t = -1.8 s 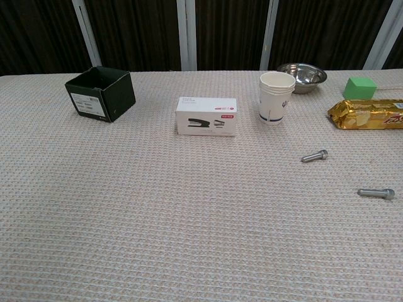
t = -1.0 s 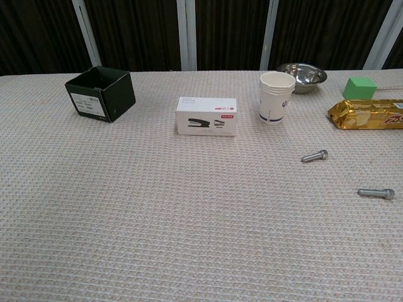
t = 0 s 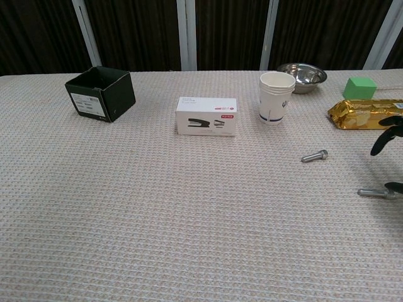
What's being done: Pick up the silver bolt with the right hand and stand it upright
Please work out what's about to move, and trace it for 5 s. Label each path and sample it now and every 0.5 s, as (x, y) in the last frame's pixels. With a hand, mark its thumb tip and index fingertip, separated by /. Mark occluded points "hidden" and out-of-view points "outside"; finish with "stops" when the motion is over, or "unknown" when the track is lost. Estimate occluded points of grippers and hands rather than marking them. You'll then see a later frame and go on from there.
silver bolt: (377, 193) (377, 193) (377, 193) (377, 193) (377, 194) (377, 194) (377, 193) (376, 187) (377, 180) (379, 179) (376, 180)
right hand: (385, 185)/(372, 154) (369, 192)/(364, 172) (365, 194)/(363, 182) (363, 197)/(363, 185) (362, 197)/(364, 187) (362, 198)/(365, 188) (362, 196)/(366, 187) (364, 187)/(368, 178) (372, 179)/(376, 170) (377, 177)/(383, 168) (379, 177)/(382, 169)

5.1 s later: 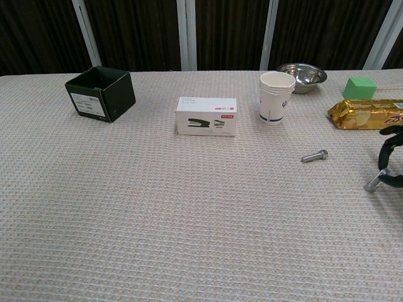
right hand: (379, 177)/(382, 169) (379, 178)/(376, 167) (354, 159)/(343, 133) (329, 147)/(313, 112) (314, 155)/(301, 123) (316, 159)/(306, 130) (317, 162)/(307, 135) (317, 164)/(309, 140) (313, 164)/(308, 145) (307, 163)/(306, 149) (306, 162)/(306, 151)

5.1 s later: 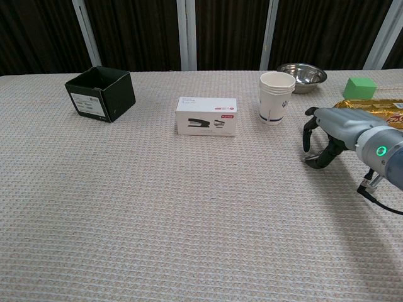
silver bolt: (315, 156) (315, 156) (314, 156) (312, 157) (307, 154) (302, 154) (295, 153) stops
right hand: (305, 162)/(307, 151) (305, 162)/(307, 154) (304, 162)/(307, 155) (302, 161)/(305, 153) (300, 156)/(302, 148) (297, 154)/(299, 145) (293, 151)/(296, 143) (293, 152)/(296, 143) (295, 153)/(295, 143) (298, 145)/(290, 120) outside

